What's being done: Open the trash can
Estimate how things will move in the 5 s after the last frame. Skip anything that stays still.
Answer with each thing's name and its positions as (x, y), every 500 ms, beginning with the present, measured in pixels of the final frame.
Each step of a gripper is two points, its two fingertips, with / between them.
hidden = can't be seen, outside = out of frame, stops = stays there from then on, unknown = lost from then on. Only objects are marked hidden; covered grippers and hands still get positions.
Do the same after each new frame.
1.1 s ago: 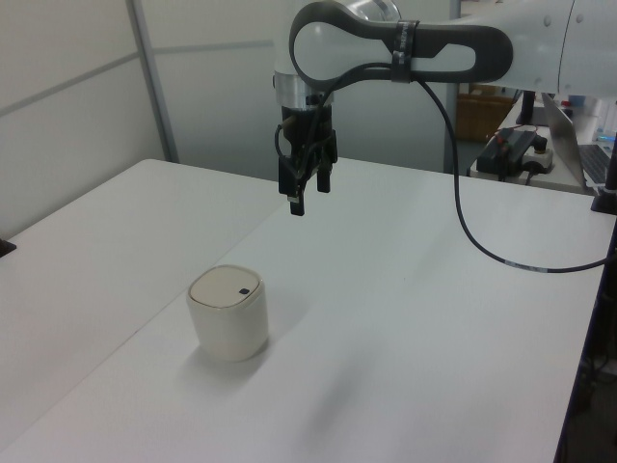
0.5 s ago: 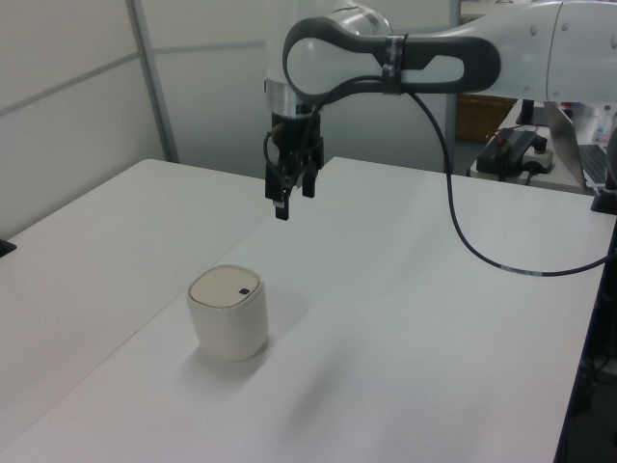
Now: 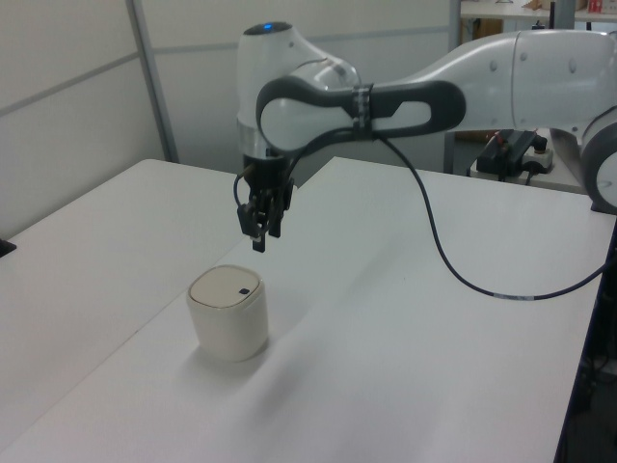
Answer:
cream trash can lid: (225, 287) (225, 287) (225, 287) (225, 287) (225, 287) (218, 278) (201, 258) stops
gripper: (275, 235)/(259, 249) (254, 264)/(253, 264) (246, 280)/(245, 280) (244, 290)/(244, 290) (243, 289)/(243, 289) (240, 270)/(240, 270) (289, 212)/(279, 219) (340, 174)/(318, 197) (360, 164)/(337, 189) stops

